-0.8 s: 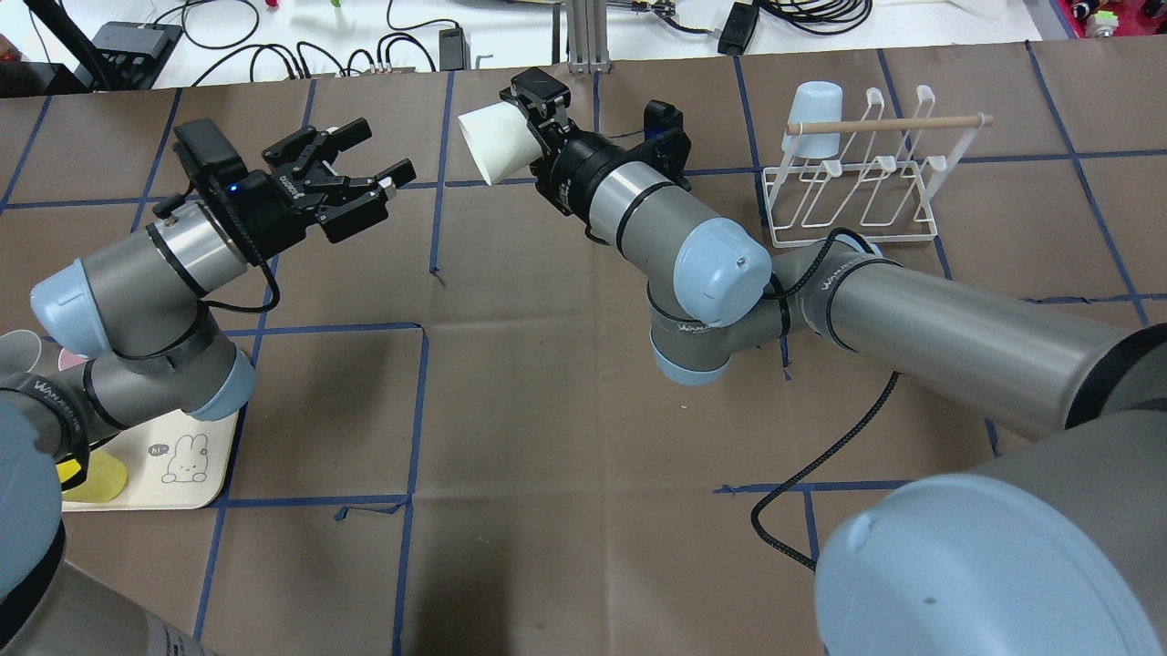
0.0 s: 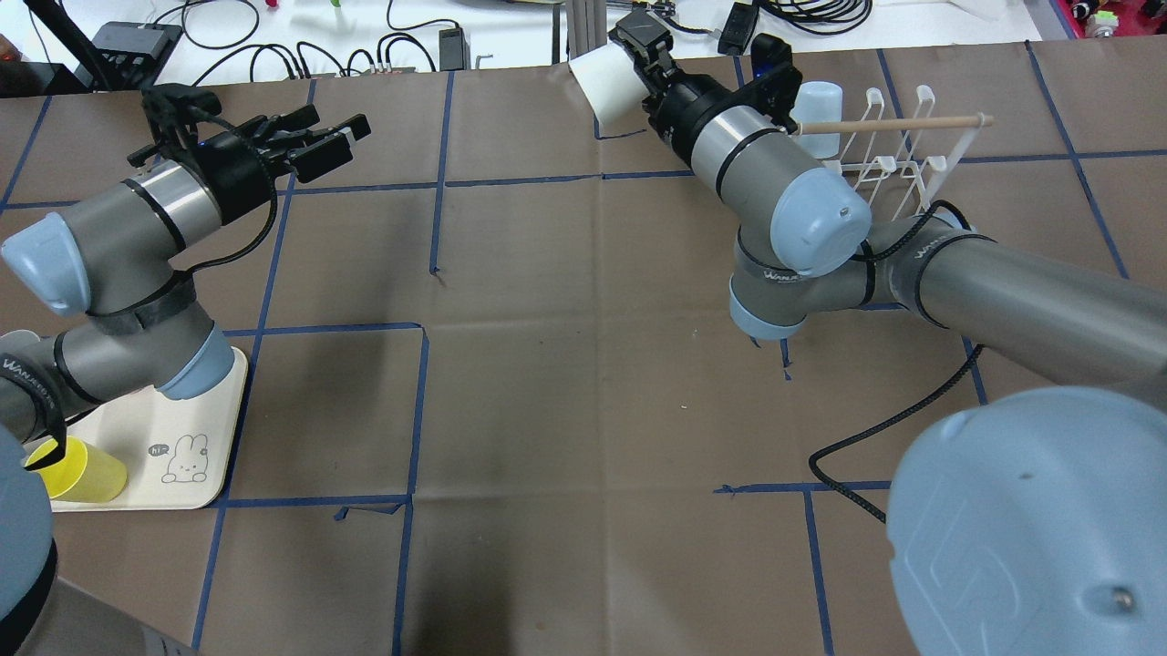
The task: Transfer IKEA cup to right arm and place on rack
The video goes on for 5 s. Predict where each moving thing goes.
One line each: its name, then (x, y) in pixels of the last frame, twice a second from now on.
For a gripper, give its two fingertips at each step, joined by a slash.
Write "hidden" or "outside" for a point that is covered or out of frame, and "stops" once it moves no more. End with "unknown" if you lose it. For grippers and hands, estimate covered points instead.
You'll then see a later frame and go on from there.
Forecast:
white cup: (609, 82) (708, 56) (804, 38) (900, 21) (961, 17) (961, 32) (953, 49) (947, 58) (928, 92) (908, 120) (904, 118)
robot's left gripper: (319, 110)/(366, 120) (343, 114)/(402, 110) (324, 157)/(395, 141) (264, 203)/(353, 186) (249, 232)/(341, 218) (252, 229)/(343, 220) (243, 224)/(335, 217) (240, 219)/(332, 213) (255, 217)/(344, 210) stops
robot's right gripper: (612, 30)/(626, 75) outside/(743, 24) outside outside (926, 11)/(976, 7) (929, 21)/(978, 18) (921, 37)/(967, 35) (912, 46)/(958, 45) (904, 48)/(968, 45) (902, 42)/(970, 39) (909, 1)/(983, 1)

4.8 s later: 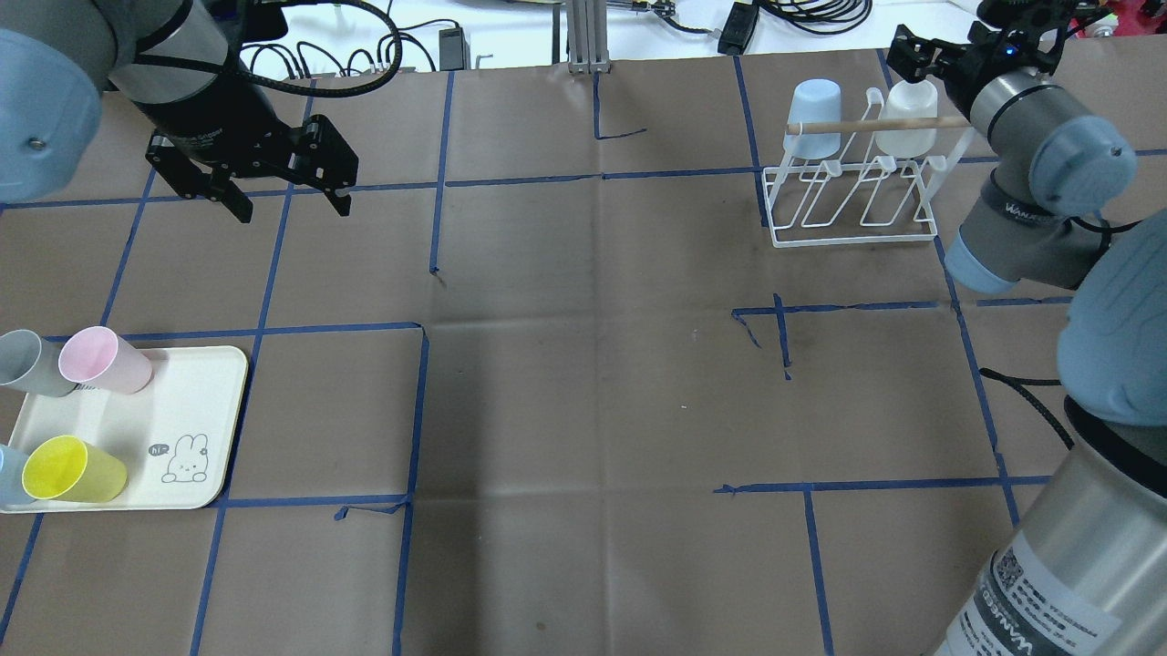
robot's right gripper: (905, 19)/(975, 17) (904, 1)/(983, 3) (859, 54)/(943, 56) (813, 150)/(899, 153) (795, 227)/(890, 229) (809, 262)/(911, 262) (796, 284)/(901, 280) (763, 297)/(865, 291) (761, 283)/(862, 277) stops

